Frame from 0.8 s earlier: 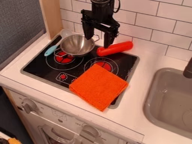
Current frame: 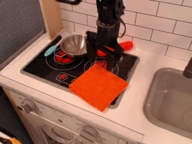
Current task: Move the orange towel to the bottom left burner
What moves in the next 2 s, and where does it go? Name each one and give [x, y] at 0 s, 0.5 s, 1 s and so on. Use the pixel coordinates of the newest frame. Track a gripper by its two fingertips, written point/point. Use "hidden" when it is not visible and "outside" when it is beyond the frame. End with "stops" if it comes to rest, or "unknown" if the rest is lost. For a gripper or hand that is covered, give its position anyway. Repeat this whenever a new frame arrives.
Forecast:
orange towel: [99, 87] [99, 87] [98, 87] [85, 83] [71, 78]
black robot gripper: [92, 60]/[109, 71] [90, 69]/[107, 80] [89, 77]/[105, 89] [75, 74]/[91, 84] [61, 70]/[77, 79]

